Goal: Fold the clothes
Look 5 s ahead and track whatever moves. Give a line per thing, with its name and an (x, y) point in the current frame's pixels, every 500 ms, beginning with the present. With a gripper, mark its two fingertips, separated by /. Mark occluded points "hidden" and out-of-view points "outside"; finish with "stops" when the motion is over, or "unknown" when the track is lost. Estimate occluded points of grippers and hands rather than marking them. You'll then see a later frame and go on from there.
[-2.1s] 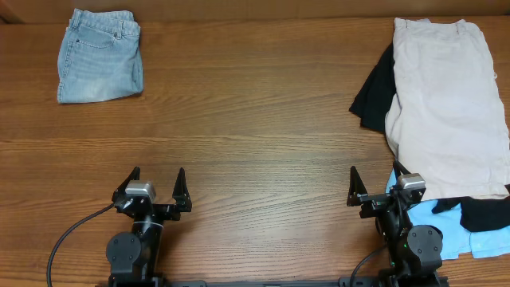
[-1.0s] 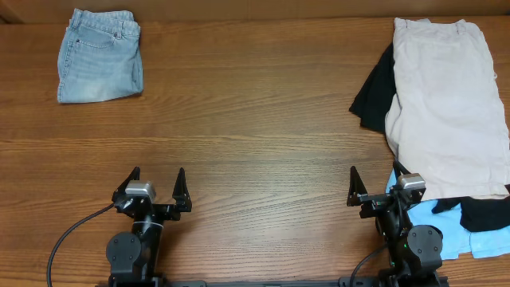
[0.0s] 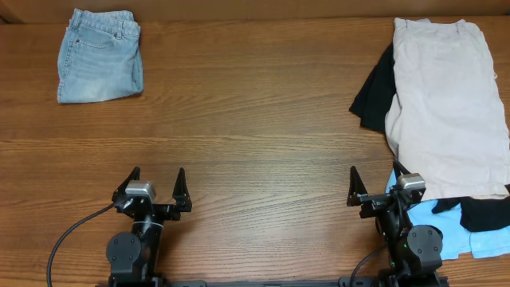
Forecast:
robot's left gripper: (140, 168)/(181, 169) (140, 168)/(181, 169) (140, 168)/(181, 169) (139, 168)/(181, 169) (136, 167)/(179, 167) (129, 165)/(174, 165) (126, 153)/(171, 152) (118, 133)/(167, 135) (132, 133)/(175, 133) (145, 128)/(185, 125) (144, 121)/(184, 118)
robot's right gripper: (353, 168)/(394, 162) (353, 168)/(394, 162) (353, 168)/(394, 162) (353, 168)/(394, 162) (358, 162)/(401, 157) (362, 160)/(406, 154) (375, 156)/(425, 150) (374, 130)/(425, 126) (350, 126)/(393, 125) (370, 121)/(410, 129) (415, 118)/(445, 137)

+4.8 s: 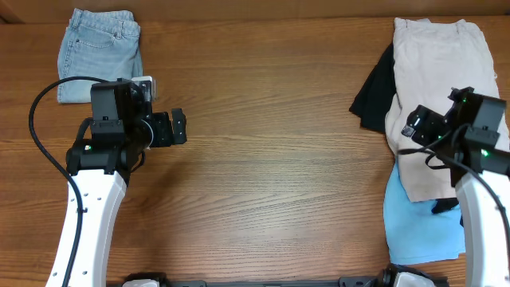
beige shorts: (448, 112) (448, 112) (448, 112) (448, 112) (448, 112) (448, 112) (447, 111) (446, 111) (434, 112) (399, 120) (399, 120)
black garment: (440, 132) (440, 132) (440, 132) (440, 132) (440, 132) (440, 132) (439, 131) (438, 131) (432, 131) (419, 132) (419, 132)
light blue garment: (445, 191) (445, 191) (445, 191) (445, 191) (445, 191) (445, 191) (444, 191) (442, 190) (438, 190) (432, 190) (432, 190)
robot's right gripper: (409, 117)/(442, 133) (473, 132)/(494, 162) (497, 139)/outside (490, 145)/(508, 165) (499, 159)/(505, 166) (484, 160)/(484, 160) (412, 119)/(428, 130) (394, 124)/(403, 128) (402, 116)/(402, 117) (330, 124)/(352, 125) (402, 107)/(431, 120)

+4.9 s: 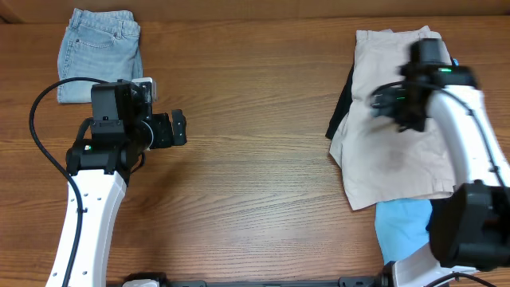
beige shorts: (399, 120) (399, 120) (399, 120) (390, 122) (349, 138) (333, 144) stops
black garment: (419, 132) (419, 132) (419, 132) (421, 132) (431, 131) (435, 131) (435, 131) (435, 131) (437, 131) (448, 133) (457, 134)
light blue garment: (432, 190) (432, 190) (432, 190) (432, 190) (432, 190) (432, 190) (432, 190) (432, 190) (432, 190) (441, 195) (448, 199)
robot's left gripper: (144, 122)/(184, 120) (146, 125)/(185, 121) (147, 126)/(186, 123) (122, 105)/(164, 99) (63, 115)/(106, 98) (60, 114)/(102, 97) (110, 104)/(149, 95) (146, 107)/(183, 104) (146, 107)/(183, 104) (145, 106)/(182, 102) (172, 91)/(209, 97)
robot's right gripper: (378, 110)/(407, 120) (439, 98)/(462, 116) (435, 113)/(439, 116) (383, 83)/(385, 84) (214, 159)/(223, 154) (246, 131)/(278, 123) (402, 86)/(431, 104) (396, 108)/(418, 125) (411, 101)/(429, 120) (448, 101)/(463, 123) (489, 76)/(506, 103)

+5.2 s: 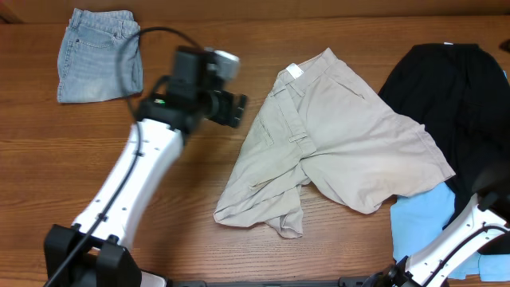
beige shorts: (333, 144) (333, 144) (333, 144) (333, 144) (333, 143) (284, 147) (249, 145) (242, 145) (242, 145) (242, 145) (239, 138)
robot's left gripper: (210, 86)/(247, 103) (272, 120)/(294, 148) (285, 141)/(299, 168) (285, 151)/(288, 157) (256, 102)/(257, 103) (161, 110)/(161, 110) (127, 114)/(158, 113) (220, 90)/(245, 111) (272, 132)/(284, 159) (282, 134)/(299, 163) (283, 113)/(302, 141)
robot's right gripper: (504, 42)/outside (496, 26)/outside (485, 25)/outside (485, 25)/outside (461, 22)/(492, 46) (381, 45)/(413, 61) (347, 58)/(381, 68) (339, 74)/(370, 86) (386, 52)/(421, 70) (415, 46)/(452, 67) (416, 41)/(453, 62)

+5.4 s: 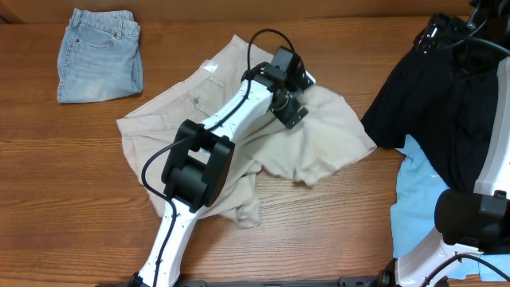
beige shorts: (237, 132) (230, 120) (226, 112) (227, 112) (230, 112) (239, 110) (245, 109) (245, 109) (245, 109) (245, 109) (248, 113)
robot's left gripper: (276, 91)/(298, 115) (252, 60)/(281, 71) (227, 22)/(264, 33) (201, 9)/(247, 21) (193, 19)/(239, 32) (192, 20)/(239, 32) (165, 15)/(217, 25) (110, 28)/(170, 30) (126, 56)/(178, 57) stops
robot's right gripper: (415, 42)/(452, 61) (370, 58)/(406, 72) (314, 97)/(344, 107) (311, 123)/(333, 131) (324, 125)/(325, 125) (350, 122)/(375, 133) (320, 138)/(347, 143) (284, 179)/(306, 176) (287, 184)/(305, 182) (286, 179)/(297, 177) (320, 177)/(320, 177)

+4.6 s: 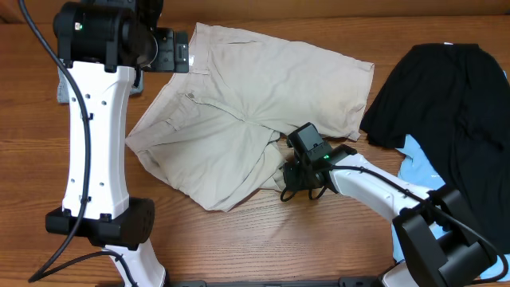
beige shorts: (245, 109) (249, 114) (264, 124) (267, 126) (267, 126) (267, 126) (267, 126) (267, 126) (265, 125) (255, 121) (245, 121)
robot's left gripper: (130, 56)/(180, 57) (123, 54)/(174, 55) (111, 55)/(163, 54) (103, 66)/(157, 64) (90, 129)/(139, 112) (148, 96)/(183, 93) (182, 100)/(208, 107) (190, 103)/(212, 110) (199, 104)/(200, 104) (173, 89)/(173, 89) (144, 101)/(178, 105)
robot's right gripper: (291, 180)/(294, 179) (332, 168)/(332, 168) (367, 148)/(390, 157) (368, 121)/(395, 133) (346, 153)/(381, 170) (330, 159)/(364, 174) (330, 155)/(363, 170) (330, 154)/(363, 170) (330, 153)/(364, 168) (330, 150)/(363, 165) (326, 146)/(359, 161)

